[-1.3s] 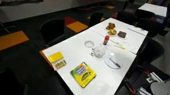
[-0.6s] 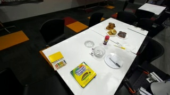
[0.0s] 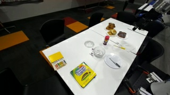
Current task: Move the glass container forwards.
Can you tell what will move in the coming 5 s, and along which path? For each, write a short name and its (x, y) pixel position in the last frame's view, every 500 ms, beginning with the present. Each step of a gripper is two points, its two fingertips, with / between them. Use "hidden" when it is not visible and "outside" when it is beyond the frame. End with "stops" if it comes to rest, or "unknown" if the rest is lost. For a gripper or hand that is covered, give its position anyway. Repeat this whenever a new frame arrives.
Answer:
clear glass bowl: (99, 52) (99, 52) (99, 52) (99, 52) (99, 52) (99, 52) (99, 52) (99, 52) (99, 52) (99, 53) (96, 56)
gripper: (139, 29)/(134, 30) (132, 30)/(127, 30) (129, 34)/(127, 34) (125, 38)/(122, 38) (116, 40)/(112, 41) (111, 43)/(106, 45) (108, 43)/(103, 45) (103, 46)/(99, 49) (104, 49)/(100, 51) (103, 50)/(102, 51) (100, 50)/(100, 51)

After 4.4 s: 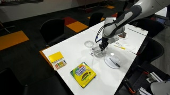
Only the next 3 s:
clear glass bowl: (99, 52) (97, 55) (94, 58) (93, 61) (98, 63) (103, 65) (107, 67)
gripper: (103, 50)/(102, 51) (101, 50)/(101, 51) (96, 52)/(95, 52) (94, 58)/(94, 58) (102, 62)/(102, 63) (105, 60)/(106, 61) (105, 55)/(107, 60)

